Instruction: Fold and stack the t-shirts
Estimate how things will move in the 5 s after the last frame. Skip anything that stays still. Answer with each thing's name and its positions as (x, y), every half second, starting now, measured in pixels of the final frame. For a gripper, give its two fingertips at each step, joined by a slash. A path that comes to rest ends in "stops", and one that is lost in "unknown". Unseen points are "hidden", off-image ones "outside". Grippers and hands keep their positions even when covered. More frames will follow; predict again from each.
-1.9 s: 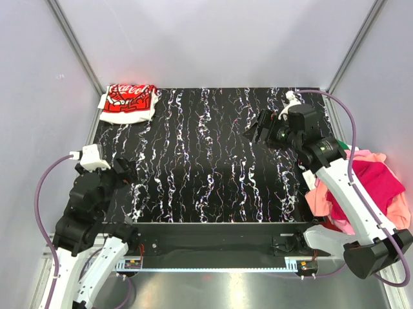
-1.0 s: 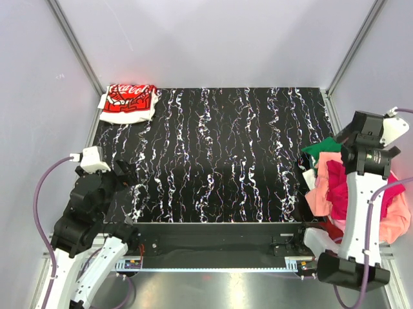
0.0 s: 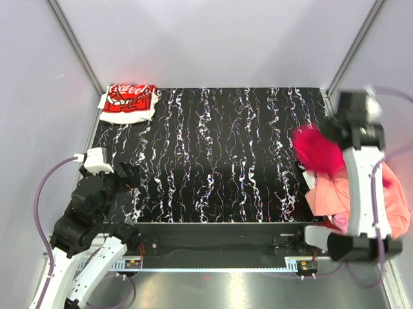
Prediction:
crimson t-shirt: (321, 151) (243, 146) (232, 176) (232, 176) (232, 176) (229, 175) (229, 176) (229, 176) (226, 175) (204, 173) (191, 171)
robot's left gripper: (113, 172)/(137, 168) (110, 172)/(135, 167) (128, 167)/(152, 165) (197, 167)/(216, 173) (226, 180)/(236, 183) (179, 139)/(189, 137) (156, 159)/(174, 155) (165, 159)/(177, 155) (173, 149)/(173, 149) (136, 136)/(136, 136) (118, 144)/(118, 144)
robot's right gripper: (319, 128)/(319, 128) (255, 85)/(270, 95) (266, 150)/(285, 162) (256, 174)/(277, 183) (265, 166)/(286, 177) (264, 167)/(286, 177) (259, 170)/(279, 180) (259, 171)/(279, 180) (259, 179)/(279, 187) (243, 218)/(263, 222) (244, 209)/(261, 215)

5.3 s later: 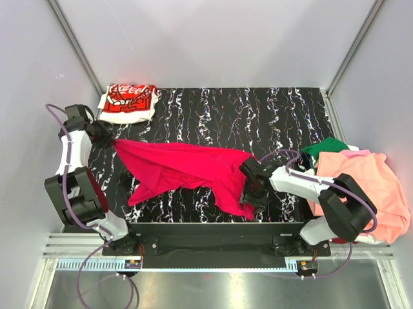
crimson t-shirt: (188, 171) (183, 167) (210, 172) (224, 166) (199, 147) (212, 155) (214, 157) (212, 159) stops
robot's left gripper: (117, 143)/(117, 143) (118, 140)/(118, 140) (105, 112)/(105, 112) (79, 101)/(79, 101) (123, 130)/(138, 119) (119, 142)/(137, 132) (137, 166)/(155, 155) (135, 157)/(151, 148) (121, 157)/(139, 147) (133, 209)/(145, 192) (134, 212)/(143, 197)
robot's right gripper: (242, 209)/(254, 212) (248, 201)/(248, 201) (282, 136)/(282, 136) (339, 104)/(339, 104) (261, 99)/(281, 105) (256, 111)/(276, 117) (249, 151)/(266, 158) (242, 170)/(259, 180) (243, 150)/(262, 158) (253, 156)/(274, 162) (256, 163)/(277, 169)

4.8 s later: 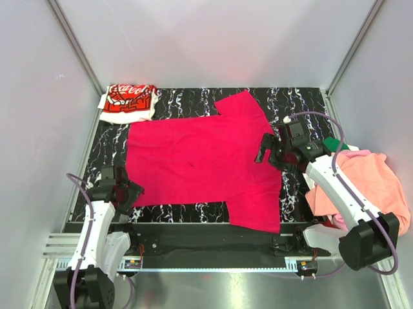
crimson t-shirt: (211, 161) (211, 161) (208, 160) (206, 159) (205, 159) (207, 159) (209, 160) (207, 154) (207, 152) stops
robot's left gripper: (133, 210)/(142, 195) (134, 207)/(140, 197) (132, 190)/(132, 190) (124, 174)/(124, 174) (127, 173)/(127, 173) (130, 176)/(130, 176) (135, 190)/(135, 190) (133, 177)/(133, 177) (134, 175)/(134, 175) (134, 170)/(134, 170) (121, 158)/(134, 150)
robot's right gripper: (255, 162)/(277, 168) (258, 170)/(279, 177) (254, 216)/(275, 224) (251, 217)/(269, 224) (251, 224)/(252, 224) (260, 208)/(260, 208) (274, 207)/(274, 207) (263, 163)/(263, 163) (263, 152)/(263, 152) (266, 148)/(266, 148) (263, 143)/(278, 150)

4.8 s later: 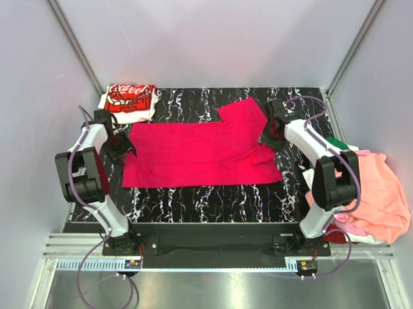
robot's left gripper: (126, 164)/(136, 157) (123, 168)/(137, 160) (123, 174)/(138, 166) (124, 174)/(139, 167) (124, 174)/(139, 166) (124, 174)/(139, 166) (126, 169)/(140, 161) (127, 152)/(139, 144) (128, 142)/(138, 135) (128, 140)/(137, 133) (125, 132)/(133, 126)
robot's right gripper: (262, 146)/(273, 151) (253, 150)/(266, 157) (246, 161)/(256, 166) (251, 160)/(252, 161) (243, 138)/(245, 139) (237, 132)/(250, 138) (255, 133)/(269, 139) (256, 104)/(269, 113) (251, 93)/(260, 102) (246, 101)/(248, 103) (246, 104)/(246, 104)

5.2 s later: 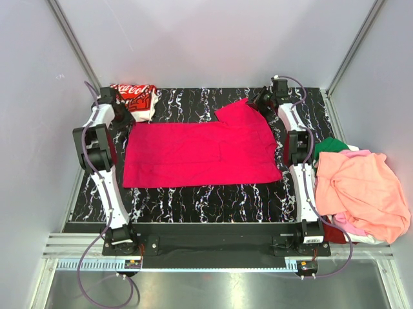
crimson t-shirt: (206, 151) (206, 151) (206, 151) (206, 151) (205, 154) (203, 160) stops
robot's left gripper: (129, 129)/(135, 124) (139, 126)/(139, 126) (139, 126)/(139, 126) (137, 123)/(137, 123) (130, 137)/(130, 137) (127, 140)/(127, 140) (126, 143)/(126, 143) (112, 164)/(125, 154) (118, 160)/(130, 152) (125, 157)/(137, 150) (127, 156)/(138, 150)
robot's right gripper: (246, 104)/(246, 104) (246, 104)/(246, 104) (247, 108)/(247, 108) (249, 105)/(249, 105) (256, 119)/(256, 119) (267, 127)/(267, 127) (275, 135)/(275, 135) (276, 149)/(286, 156) (269, 142)/(281, 150) (247, 138)/(258, 143) (241, 145)/(253, 148)

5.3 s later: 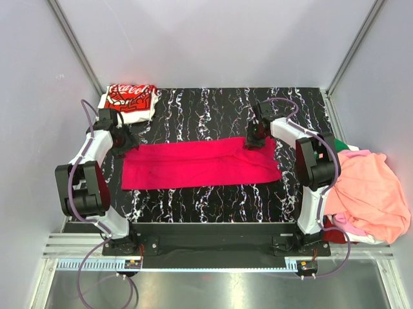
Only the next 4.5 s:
robot's left gripper: (127, 156)/(138, 149) (127, 156)/(138, 149) (127, 156)/(138, 149) (127, 156)/(138, 149) (128, 156)/(139, 150) (141, 159)/(153, 154) (154, 174)/(164, 170) (192, 174)/(207, 169) (178, 173)/(192, 169) (184, 187)/(196, 185)
robot's right gripper: (244, 148)/(249, 149) (248, 151)/(248, 151) (244, 154)/(244, 154) (239, 175)/(248, 174) (242, 155)/(256, 155) (246, 173)/(260, 175) (226, 125)/(239, 132) (214, 96)/(223, 105) (224, 115)/(239, 122) (244, 156)/(263, 161)

